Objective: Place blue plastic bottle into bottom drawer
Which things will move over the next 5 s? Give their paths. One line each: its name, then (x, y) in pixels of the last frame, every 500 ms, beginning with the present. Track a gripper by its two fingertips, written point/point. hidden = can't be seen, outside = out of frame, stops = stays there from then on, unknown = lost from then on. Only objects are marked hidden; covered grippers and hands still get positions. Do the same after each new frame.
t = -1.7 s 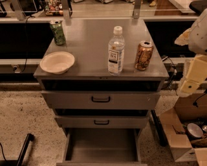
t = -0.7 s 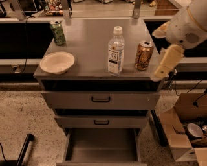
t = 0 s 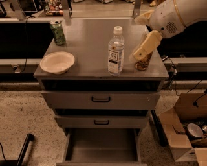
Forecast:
clear plastic tea bottle: (116, 53) (116, 53) (116, 53) (116, 53) (116, 53) (118, 53) (119, 53) (122, 60) (124, 66) (116, 83) (117, 103)
robot gripper with yellow fingers: (132, 59)/(136, 20) (124, 55)/(133, 21) (117, 53)/(130, 23) (111, 52)/(126, 27) (108, 52)/(121, 33) (109, 50)/(120, 34) (111, 49)/(119, 35) (113, 55)/(118, 42) (114, 62)/(118, 48) (108, 81)/(113, 68) (111, 102)/(115, 89)

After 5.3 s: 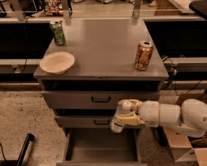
clear plastic tea bottle: (121, 117) (122, 118) (122, 121) (128, 127) (126, 133) (125, 135) (122, 142) (121, 147) (119, 149) (118, 150) (116, 151)
robot gripper with yellow fingers: (116, 118)/(119, 103) (117, 119)/(120, 105) (116, 121)/(119, 108) (123, 130)/(126, 116) (123, 136)/(126, 122) (122, 138)/(125, 124) (119, 144)/(122, 132) (117, 150)/(120, 138) (114, 151)/(118, 140) (113, 153)/(117, 141) (112, 154)/(116, 142)

